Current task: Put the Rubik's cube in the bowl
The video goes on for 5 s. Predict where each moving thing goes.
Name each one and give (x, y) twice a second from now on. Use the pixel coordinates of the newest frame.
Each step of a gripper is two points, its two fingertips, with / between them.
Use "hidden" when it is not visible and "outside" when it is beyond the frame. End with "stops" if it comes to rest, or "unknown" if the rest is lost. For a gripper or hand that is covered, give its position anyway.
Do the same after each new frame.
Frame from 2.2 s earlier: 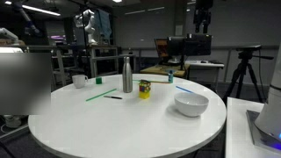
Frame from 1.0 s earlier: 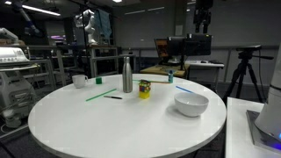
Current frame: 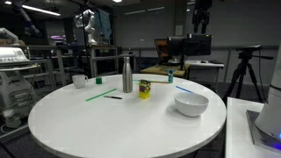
gripper: (203, 34)/(196, 35) (192, 39)/(185, 40) (179, 44)/(172, 46) (164, 47)/(158, 49) (152, 54)/(144, 55) (151, 61)/(144, 63) (153, 69)/(145, 70) (152, 77)/(144, 79) (151, 83)/(145, 86) (149, 81)/(144, 84) (149, 79)/(145, 82)

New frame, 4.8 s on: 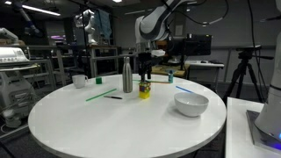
Rubik's cube: (145, 87) (145, 87) (145, 87) (145, 87) (145, 87) (145, 87) (147, 83) (151, 74) (167, 71) (182, 77) (184, 80)
gripper: (149, 79)/(144, 83) (150, 78)/(145, 82) (147, 79)/(142, 83) (145, 80)/(140, 84) (145, 81)/(140, 84) (146, 83)/(141, 87) (146, 85)/(142, 88) (149, 74)/(145, 76) (167, 68)/(162, 70) (185, 76)/(178, 77) (188, 81)/(180, 82)

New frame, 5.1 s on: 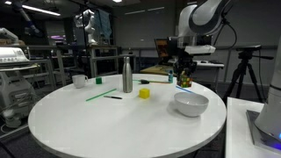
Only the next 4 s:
Rubik's cube: (184, 81) (180, 84) (180, 86) (180, 87) (181, 90) (186, 97) (191, 103) (193, 106) (192, 106)
gripper: (187, 81)/(179, 82) (184, 84)/(174, 85) (183, 87)/(172, 88) (184, 88)/(173, 89) (182, 89)/(172, 90) (181, 91)/(169, 92) (185, 91)/(169, 92) (186, 91)/(170, 92) (184, 87)/(168, 87)

